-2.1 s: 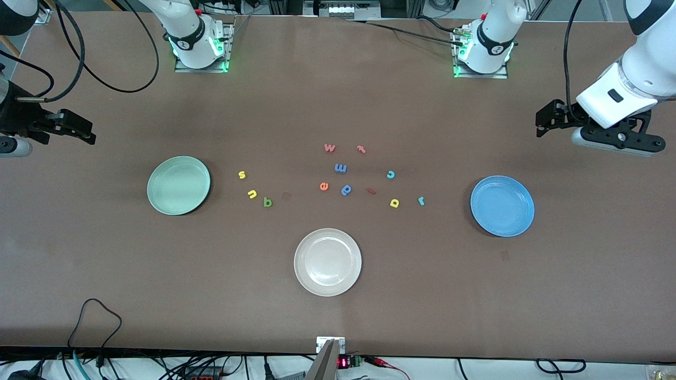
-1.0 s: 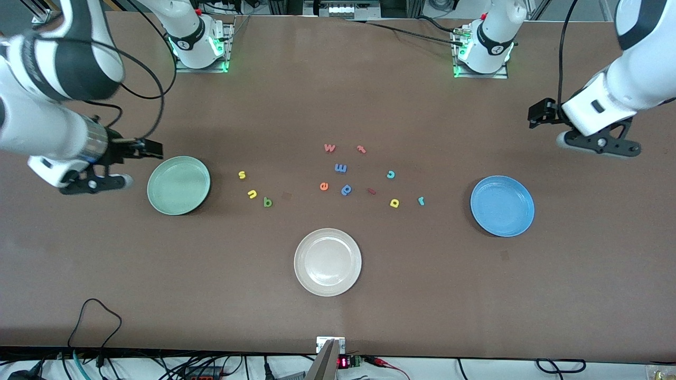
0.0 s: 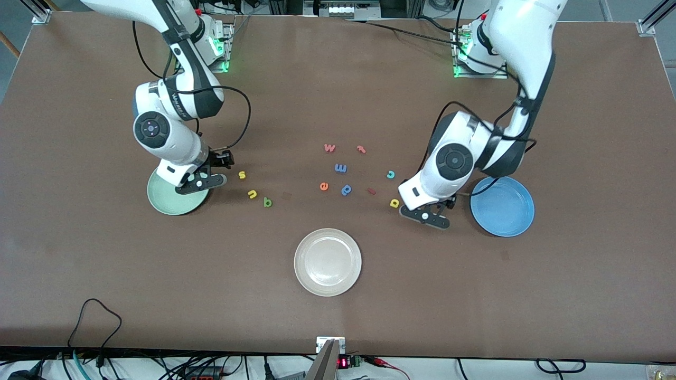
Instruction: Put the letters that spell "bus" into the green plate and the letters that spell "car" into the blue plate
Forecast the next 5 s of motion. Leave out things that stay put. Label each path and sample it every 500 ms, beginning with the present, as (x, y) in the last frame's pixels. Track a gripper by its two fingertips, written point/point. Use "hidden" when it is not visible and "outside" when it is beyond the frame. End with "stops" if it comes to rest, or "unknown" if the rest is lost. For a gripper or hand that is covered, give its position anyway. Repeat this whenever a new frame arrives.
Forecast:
yellow letter s: (242, 175) hidden hidden (242, 175) (242, 175) (242, 175) hidden hidden (183, 185) stops
yellow letter a: (394, 203) hidden hidden hidden hidden hidden hidden hidden (496, 212) stops
robot's left gripper: (408, 195)/(437, 204) (386, 200)/(408, 210) (385, 198)/(404, 206) (390, 201)/(398, 204) (420, 203)/(429, 205) (498, 209)/(507, 211) (490, 209)/(503, 213) (456, 200)/(484, 209) (421, 202)/(449, 199) (411, 197)/(425, 196) (411, 198)/(422, 197)
robot's right gripper: (206, 172)/(228, 166) (223, 171)/(240, 166) (230, 175)/(247, 170) (233, 175)/(249, 171) (237, 176)/(251, 172) (240, 175)/(246, 174) (234, 178)/(240, 177) (178, 181)/(185, 180) (167, 183)/(186, 179) (189, 192)/(214, 192) (228, 188)/(248, 199)

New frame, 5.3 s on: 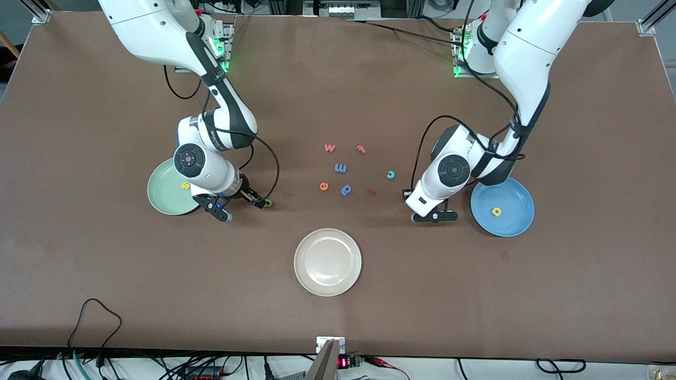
yellow letter u: hidden (251, 194) (251, 194) hidden hidden hidden hidden hidden (192, 179) hidden hidden
robot's left gripper: (413, 199)/(423, 198) (416, 199)/(420, 199) (451, 200)/(455, 199) (498, 200)/(503, 200) (471, 196)/(496, 198) (403, 179)/(432, 180) (384, 170)/(405, 180) (388, 173)/(400, 180) (391, 176)/(397, 179) (422, 192)/(428, 195) (481, 200)/(488, 204)
robot's right gripper: (243, 189)/(261, 203) (243, 191)/(258, 203) (245, 191)/(257, 201) (246, 191)/(258, 200) (248, 192)/(257, 199) (250, 194)/(256, 198) (211, 194)/(218, 196) (182, 181)/(190, 183) (167, 185)/(192, 188) (192, 198)/(222, 195) (222, 199)/(241, 196)

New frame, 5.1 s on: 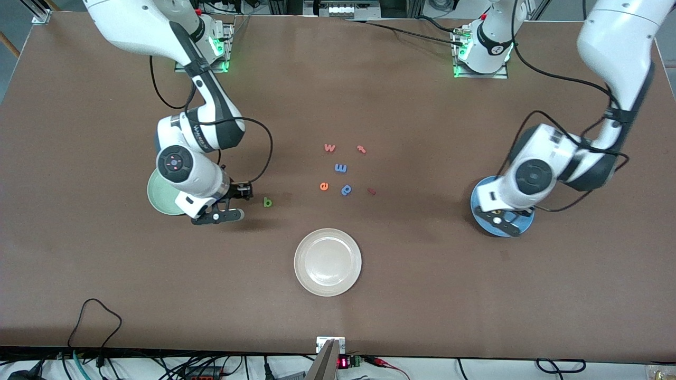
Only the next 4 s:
green letter b: (267, 202) (267, 202) hidden hidden hidden hidden hidden hidden (183, 174)
robot's left gripper: (500, 204)/(507, 208) (494, 202)/(512, 213) (513, 180)/(545, 195) (551, 162)/(589, 175) (566, 165)/(607, 171) (566, 143)/(609, 148) (559, 141)/(601, 145) stops
robot's right gripper: (228, 200)/(247, 197) (251, 202)/(269, 200) (256, 204)/(274, 202) (259, 205)/(275, 203) (263, 206)/(271, 205) (253, 210)/(261, 209) (190, 187)/(198, 186) (173, 177)/(190, 175) (138, 183)/(170, 180)

